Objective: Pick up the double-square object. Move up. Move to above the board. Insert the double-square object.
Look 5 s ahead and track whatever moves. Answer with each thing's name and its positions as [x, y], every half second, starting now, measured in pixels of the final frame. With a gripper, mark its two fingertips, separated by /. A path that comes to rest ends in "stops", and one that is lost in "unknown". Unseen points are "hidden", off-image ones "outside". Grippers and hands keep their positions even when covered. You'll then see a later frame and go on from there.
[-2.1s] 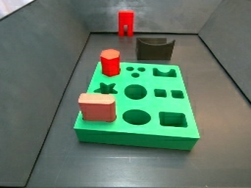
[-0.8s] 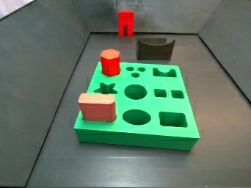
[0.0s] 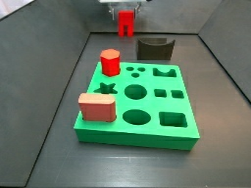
red double-square object: [126, 23] [125, 23] [124, 23] [123, 21] [124, 13] [125, 2] hidden hidden hidden hidden hidden
gripper: [135, 19]/[116, 20] [129, 19]/[121, 20] [128, 19]/[120, 20] [128, 18]/[120, 18] [129, 7]/[120, 8] outside outside outside outside outside outside

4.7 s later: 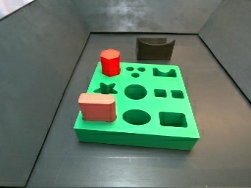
red double-square object: hidden hidden hidden hidden [164, 8] [174, 37] [184, 64] [179, 71] [174, 78] [176, 84] [179, 86]
green shape-sorting board: [137, 105] [137, 105] [137, 105] [137, 105] [137, 105] [137, 105] [137, 105] [137, 105] [138, 108] [141, 111] [144, 111]
red hexagonal peg: [111, 65] [111, 65] [111, 65] [111, 65] [111, 65] [111, 65] [111, 65] [111, 65] [112, 67] [112, 69] [112, 70]
pink rounded rectangular block: [98, 110] [98, 110] [98, 110] [98, 110] [98, 110] [98, 110] [98, 110] [98, 110] [99, 114] [103, 118] [107, 120]
gripper: outside outside outside outside outside [187, 23]/[165, 26] [193, 59]/[173, 61] [190, 64]/[172, 65] [181, 72]/[162, 74] [185, 77]/[168, 80] [187, 79]/[170, 82]

